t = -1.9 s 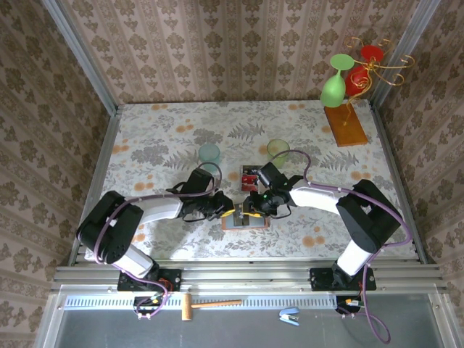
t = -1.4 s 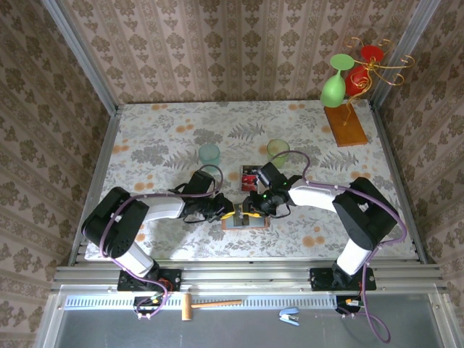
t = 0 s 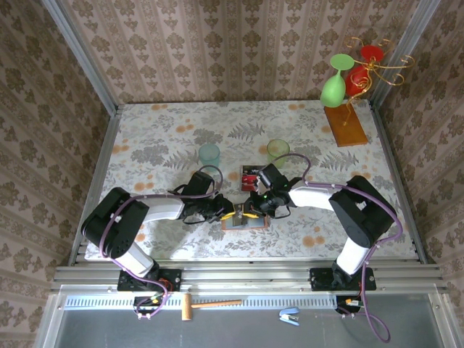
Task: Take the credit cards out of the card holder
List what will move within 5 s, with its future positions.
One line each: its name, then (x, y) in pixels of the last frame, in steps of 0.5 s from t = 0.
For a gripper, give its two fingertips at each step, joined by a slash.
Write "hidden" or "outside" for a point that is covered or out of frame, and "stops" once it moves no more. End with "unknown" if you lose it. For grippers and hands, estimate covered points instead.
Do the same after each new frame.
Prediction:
black credit card: (240, 215) (243, 214) (247, 213) (248, 208) (246, 196) (250, 182) (254, 170) (254, 166) (254, 168) stops
robot's left gripper: (232, 214)/(234, 212) (231, 215)/(234, 213) (230, 216)/(232, 214) (231, 212)/(234, 210) (228, 204)/(231, 201) (223, 197)/(226, 195) (216, 200)/(218, 197) (209, 204)/(211, 201) (206, 206)/(209, 203) stops
robot's right gripper: (244, 213)/(246, 213) (250, 212)/(252, 213) (253, 213)/(255, 213) (252, 207)/(252, 208) (250, 195)/(250, 195) (254, 178)/(254, 178) (258, 165)/(258, 165) (256, 162)/(256, 162) (256, 161)/(256, 161) (257, 168)/(257, 167) (255, 165)/(256, 161)

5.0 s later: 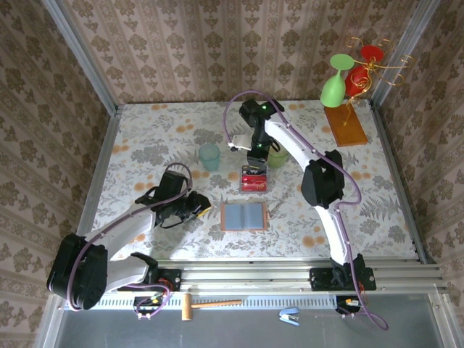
robot's left gripper: (207, 209)/(210, 206) (217, 210)/(219, 209) (224, 213)/(224, 213) (223, 216)/(224, 215) (223, 216)/(223, 216) (221, 211)/(223, 210) (188, 193)/(210, 188) (154, 183)/(180, 183) (133, 183)/(159, 182) (138, 170)/(163, 169) (141, 163)/(166, 163)
robot's right gripper: (255, 165)/(256, 161) (248, 183)/(250, 179) (241, 196)/(242, 195) (229, 214)/(231, 213) (236, 217)/(237, 216) (234, 214)/(238, 211) (252, 193)/(270, 180) (296, 176)/(323, 172) (316, 165)/(343, 166) (311, 161)/(336, 162) (310, 159)/(335, 159)

